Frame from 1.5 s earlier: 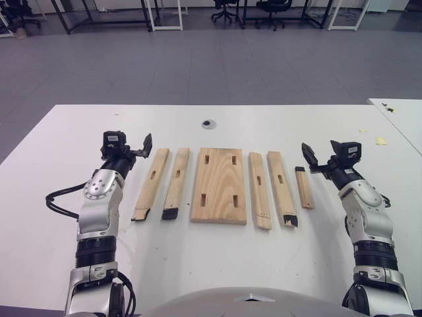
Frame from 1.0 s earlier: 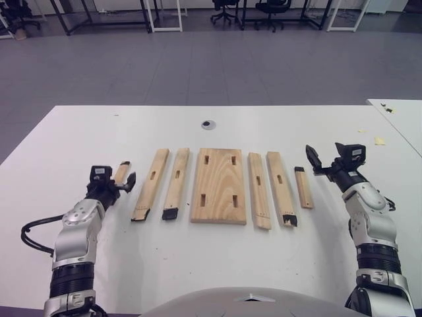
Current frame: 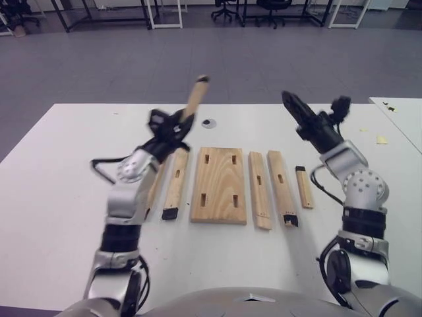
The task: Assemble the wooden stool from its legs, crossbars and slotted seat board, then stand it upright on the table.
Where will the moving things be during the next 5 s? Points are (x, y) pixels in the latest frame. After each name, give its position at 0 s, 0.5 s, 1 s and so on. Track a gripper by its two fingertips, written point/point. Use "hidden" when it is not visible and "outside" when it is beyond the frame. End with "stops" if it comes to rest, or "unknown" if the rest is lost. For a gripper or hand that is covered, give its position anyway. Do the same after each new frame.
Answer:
short wooden crossbar: (193, 103) (218, 98) (243, 92) (285, 106) (282, 162) (277, 169) (276, 169) (277, 166) (280, 165) (285, 164) (286, 165)
plain slotted wooden leg: (259, 190) (259, 190) (259, 190) (259, 190) (259, 190) (256, 190) (257, 190) (265, 189) (274, 188) (282, 188) (281, 188)
slotted wooden leg with black tip: (282, 189) (282, 189) (282, 189) (283, 189) (281, 189) (281, 189) (281, 189) (284, 189) (290, 190) (297, 190) (298, 189)
left gripper: (183, 110)/(194, 115) (206, 104)/(217, 111) (229, 98)/(241, 107) (223, 100)/(238, 114) (171, 96)/(191, 104) (173, 98)/(193, 106) (177, 101)/(196, 109) (178, 103)/(197, 110) (178, 105)/(198, 112) (178, 107)/(197, 116) (181, 107)/(200, 116)
right gripper: (283, 92)/(294, 94) (271, 78)/(281, 80) (259, 65)/(269, 66) (299, 80)/(309, 83) (290, 143)/(299, 145) (287, 151)/(295, 154) (286, 151)/(295, 155) (282, 148)/(290, 150) (280, 147)/(289, 148) (281, 147)/(290, 148) (277, 163)/(289, 161)

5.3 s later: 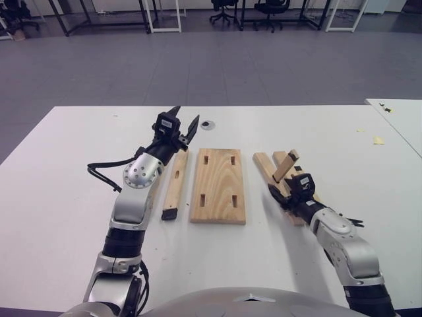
short wooden crossbar: (286, 166) (286, 166) (271, 140) (258, 120) (250, 128) (215, 145) (204, 164) (209, 170) (226, 178) (240, 185) (240, 185)
slotted wooden seat board: (219, 186) (219, 186) (219, 186) (219, 186) (219, 186) (219, 186) (219, 186) (222, 187) (230, 188) (236, 189) (236, 189)
plain slotted wooden leg: (279, 189) (281, 189) (257, 159) (238, 135) (226, 137) (187, 152) (169, 167) (173, 171) (190, 172) (203, 172) (203, 172)
left gripper: (181, 106)/(199, 115) (183, 106)/(201, 116) (201, 105)/(214, 107) (215, 104)/(223, 101) (205, 108)/(213, 105) (165, 126)/(175, 122) (149, 140)/(160, 137) (151, 140)/(166, 138) (172, 128)/(189, 128) (185, 126)/(206, 127) (169, 162)/(193, 163)
right gripper: (268, 184)/(287, 178) (274, 191)/(291, 185) (257, 170)/(272, 160) (243, 154)/(257, 140) (245, 157)/(259, 141) (260, 168)/(279, 152) (271, 169)/(294, 156) (271, 167)/(295, 155) (273, 164)/(297, 154) (274, 161)/(299, 153) (277, 163)/(302, 157)

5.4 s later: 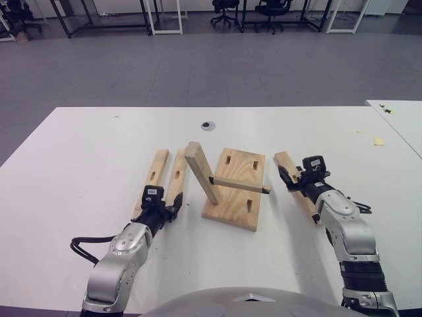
short wooden crossbar: (240, 185) (240, 185) (240, 185) (241, 185) (241, 185) (240, 185) (239, 185) (256, 174) (260, 167) (258, 163) (255, 160)
slotted wooden leg with black tip: (176, 184) (173, 172) (192, 90) (227, 49) (241, 52) (292, 136) (301, 177) (303, 166) (300, 160) (295, 157) (290, 154)
slotted wooden seat board: (236, 189) (236, 189) (236, 189) (236, 189) (236, 189) (236, 189) (236, 189) (244, 181) (246, 177) (245, 175) (243, 173)
plain slotted wooden leg: (203, 172) (203, 172) (203, 172) (203, 172) (203, 172) (203, 172) (203, 172) (220, 169) (225, 166) (225, 162) (224, 158)
left gripper: (157, 191)/(182, 192) (160, 189)/(177, 190) (168, 115)/(187, 122) (191, 78)/(210, 92) (201, 79)/(220, 96) (152, 115)/(176, 124) (154, 168)/(180, 178) (168, 170)/(193, 178) (188, 152)/(213, 159) (192, 144)/(217, 148) (191, 137)/(217, 141)
right gripper: (279, 165)/(304, 160) (281, 164)/(306, 159) (272, 72)/(290, 71) (269, 5)/(285, 5) (277, 0)/(294, 0) (323, 105)/(335, 107) (327, 149)/(339, 153) (318, 135)/(335, 140) (311, 128)/(330, 134) (293, 137)/(316, 138) (271, 149)/(300, 145)

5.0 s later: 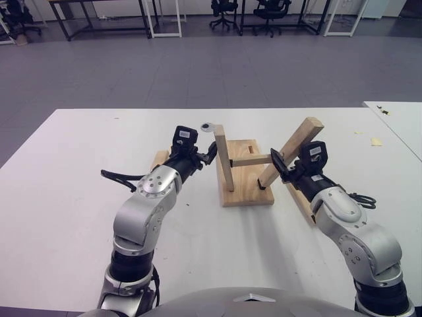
short wooden crossbar: (255, 160) (256, 157) (249, 158) (233, 166) (205, 170) (198, 157) (208, 145) (220, 134) (237, 133) stops
slotted wooden leg with black tip: (290, 154) (290, 151) (284, 153) (269, 163) (230, 184) (209, 180) (223, 154) (244, 124) (210, 125) stops
slotted wooden seat board: (243, 173) (243, 170) (240, 170) (230, 176) (225, 187) (229, 186) (232, 186) (235, 188) (233, 189) stops
plain slotted wooden leg: (224, 158) (225, 154) (218, 154) (201, 158) (185, 151) (190, 140) (192, 137) (193, 135) (265, 130) stops
slotted wooden leg with black tip: (301, 188) (301, 188) (301, 188) (301, 188) (301, 188) (304, 191) (304, 191) (303, 190) (303, 190) (292, 190) (288, 190)
short wooden crossbar: hidden hidden hidden (311, 187) (311, 187) (314, 189) (314, 189) (313, 188) (313, 188) (306, 186) (329, 104)
left gripper: (191, 137)/(217, 141) (192, 134)/(218, 137) (192, 141)/(214, 146) (187, 163)/(203, 176) (174, 147)/(189, 166) (182, 173)/(189, 196) (191, 172)/(196, 195) (197, 160)/(204, 182) (202, 157)/(210, 177) (191, 158)/(204, 177) (204, 83)/(224, 90)
right gripper: (271, 149)/(300, 145) (271, 156)/(295, 149) (269, 173)/(287, 161) (265, 203)/(274, 186) (231, 221)/(235, 199) (258, 181)/(262, 164) (265, 178)/(268, 162) (263, 187)/(264, 171) (284, 152)/(298, 140) (292, 180)/(306, 173) (321, 112)/(338, 107)

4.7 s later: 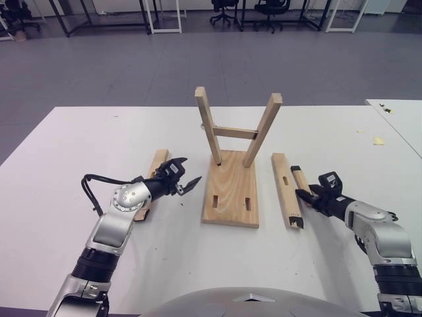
slotted wooden leg: (150, 184) (150, 184) (150, 184) (150, 184) (150, 184) (150, 185) (149, 187) (148, 186) (153, 175) (184, 118) (215, 61)
short wooden crossbar: (303, 186) (346, 50) (253, 48) (252, 52) (181, 119) (129, 167) (132, 166) (135, 165) (143, 152) (171, 92) (199, 33)
left gripper: (187, 158)/(202, 176) (215, 32)/(238, 32) (234, 0)/(246, 0) (227, 0)/(239, 2) (158, 88)/(168, 88) (109, 153)/(118, 152) (115, 158)/(126, 157) (125, 172)/(139, 172) (138, 173)/(155, 175) (162, 125)/(181, 133) (187, 77)/(208, 90)
right gripper: (295, 191)/(309, 186) (338, 59)/(357, 55) (247, 61)/(262, 44) (241, 72)/(262, 50) (292, 84)/(320, 72) (327, 96)/(358, 91) (317, 103)/(347, 98) (310, 107)/(339, 99) (301, 101)/(329, 93) (283, 59)/(307, 54) (264, 17)/(286, 15)

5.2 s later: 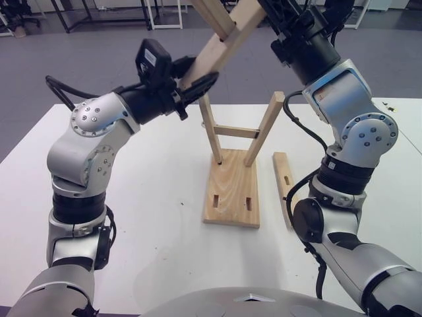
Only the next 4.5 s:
short wooden crossbar: (236, 133) (236, 133) (236, 133) (236, 133) (235, 133) (234, 133) (239, 132) (246, 125) (247, 121) (247, 122)
slotted wooden leg: (228, 38) (254, 63) (277, 94) (303, 172) (297, 176) (293, 174) (295, 177) (297, 165) (297, 158) (295, 160)
slotted wooden leg with black tip: (209, 125) (209, 125) (209, 125) (209, 125) (208, 125) (208, 125) (213, 125) (221, 122) (222, 118) (222, 118)
slotted wooden seat board: (232, 189) (232, 189) (232, 189) (232, 189) (230, 189) (228, 189) (237, 186) (250, 179) (252, 174) (249, 174)
plain slotted wooden leg: (264, 129) (264, 129) (264, 129) (264, 130) (262, 131) (261, 131) (266, 128) (272, 120) stops
short wooden crossbar: (210, 9) (223, 35) (247, 76) (268, 166) (266, 167) (262, 162) (261, 173) (260, 171) (260, 165) (258, 166)
left gripper: (196, 58)/(218, 73) (209, 80)/(227, 99) (206, 100)/(224, 124) (146, 133)/(170, 142) (147, 131)/(172, 139) (151, 134)/(175, 143) (153, 136)/(177, 145) (158, 137)/(182, 146) (160, 137)/(184, 145) (159, 133)/(183, 141)
right gripper: (257, 0)/(277, 0) (276, 7)/(296, 8) (301, 45)/(317, 48) (314, 134)/(327, 139) (313, 141)/(326, 146) (310, 137)/(324, 143) (303, 143)/(318, 147) (297, 132)/(312, 133) (298, 134)/(315, 134) (302, 164)/(323, 162)

